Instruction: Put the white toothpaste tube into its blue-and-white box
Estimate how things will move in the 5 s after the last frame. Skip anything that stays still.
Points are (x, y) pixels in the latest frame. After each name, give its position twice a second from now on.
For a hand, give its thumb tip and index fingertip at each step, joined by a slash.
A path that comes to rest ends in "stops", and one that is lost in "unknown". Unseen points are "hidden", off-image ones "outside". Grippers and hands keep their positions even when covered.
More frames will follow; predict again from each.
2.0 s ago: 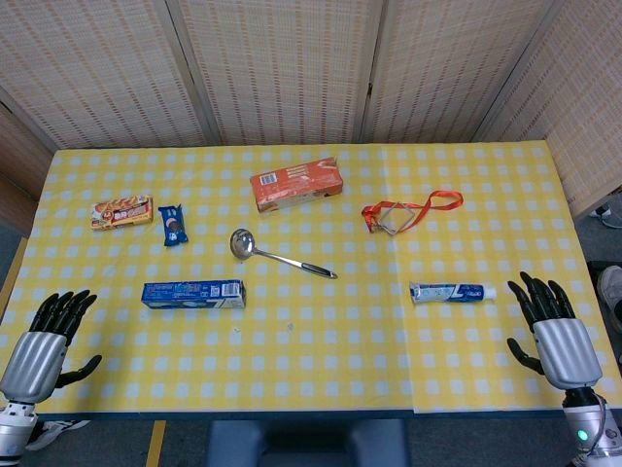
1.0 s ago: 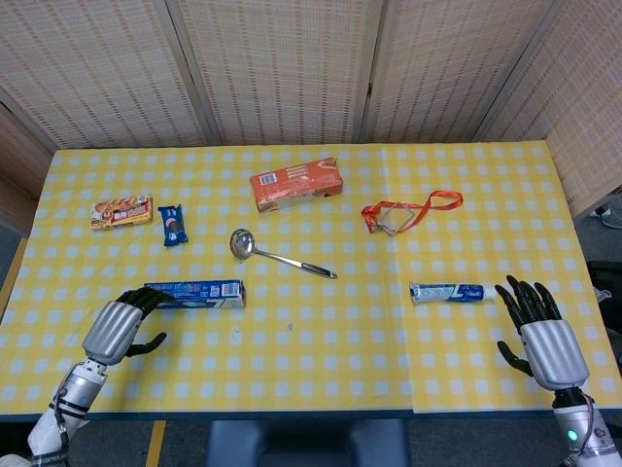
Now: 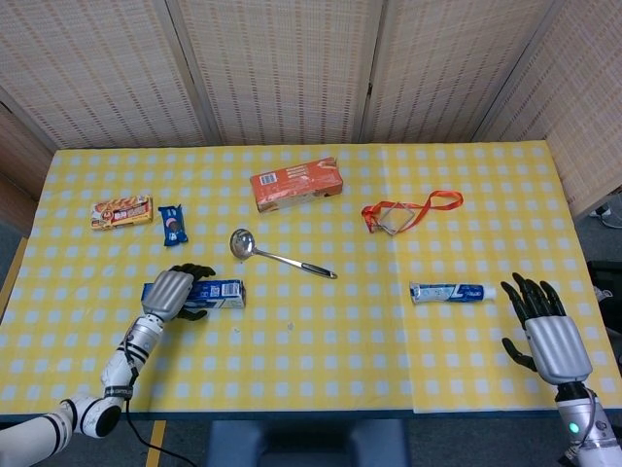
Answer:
blue-and-white toothpaste box: (193, 295) (193, 297) (197, 300) (197, 307) (193, 313) (183, 310) (180, 308) (178, 307) (178, 307) (188, 309) (210, 310)
white and blue toothpaste tube: (452, 293) (452, 293) (452, 293) (452, 293) (452, 293) (452, 293) (453, 294) (453, 292) (446, 284) (420, 279) (375, 283)
left robot hand: (206, 312)/(215, 272) (220, 311)/(224, 281) (226, 310)/(227, 284) (228, 318)/(229, 291) (226, 325)/(227, 298) (216, 321)/(217, 293) (214, 318)/(214, 291) (213, 317)/(212, 290) (213, 317)/(212, 291) (224, 318)/(221, 291) (247, 319)/(242, 290)
right robot hand: (503, 339)/(502, 282) (509, 339)/(508, 282) (510, 339)/(509, 283) (485, 333)/(477, 281) (451, 318)/(431, 276) (451, 308)/(432, 272) (444, 307)/(431, 277) (441, 301)/(429, 275) (433, 291)/(425, 268) (412, 285)/(411, 261) (379, 289)/(387, 257)

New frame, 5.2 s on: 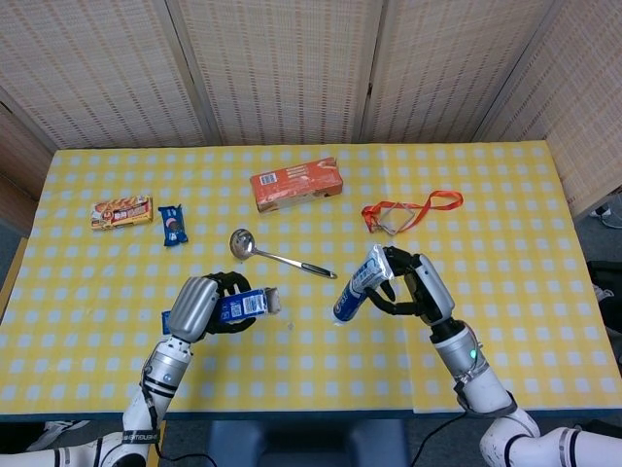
blue-and-white toothpaste box: (218, 310) (241, 316) (260, 315) (271, 318) (273, 309) (270, 305) (265, 301) (260, 298) (235, 300) (211, 312) (203, 323)
white and blue toothpaste tube: (361, 284) (350, 273) (348, 270) (339, 269) (330, 271) (316, 279) (292, 287) (266, 294) (242, 297) (218, 311) (210, 322)
left robot hand: (255, 319)/(249, 289) (275, 324)/(268, 292) (290, 325)/(281, 291) (298, 328)/(289, 292) (301, 317)/(288, 279) (298, 311)/(285, 273) (294, 307)/(279, 268) (289, 303)/(272, 263) (267, 307)/(256, 275) (243, 321)/(240, 294) (234, 333)/(233, 306)
right robot hand: (368, 291)/(379, 255) (358, 278)/(367, 244) (357, 273)/(361, 242) (350, 270)/(352, 242) (339, 273)/(339, 246) (326, 284)/(319, 260) (338, 283)/(324, 255) (356, 280)/(335, 245) (392, 286)/(383, 235) (451, 293)/(443, 243) (469, 305)/(462, 256)

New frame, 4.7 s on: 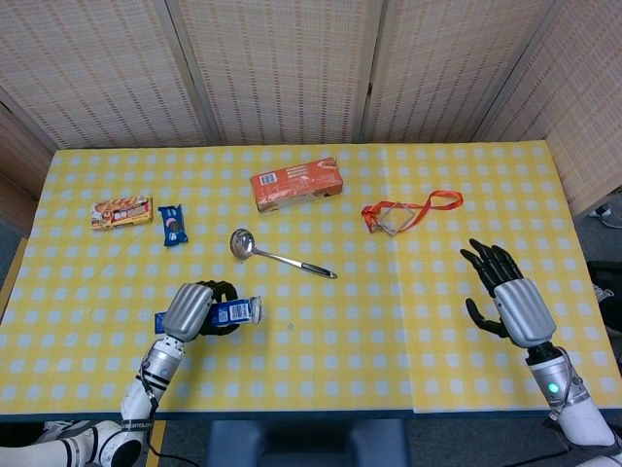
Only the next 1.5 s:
blue-and-white toothpaste box: (207, 316) (200, 328) (207, 330) (207, 330)
white and blue toothpaste tube: (214, 315) (207, 327) (214, 330) (214, 330)
left robot hand: (238, 325)/(235, 298) (231, 338)/(231, 311) (238, 342)/(248, 306) (219, 339)/(230, 293)
right robot hand: (467, 300)/(461, 250) (470, 308)/(463, 260) (470, 310)/(463, 262) (480, 315)/(472, 266)

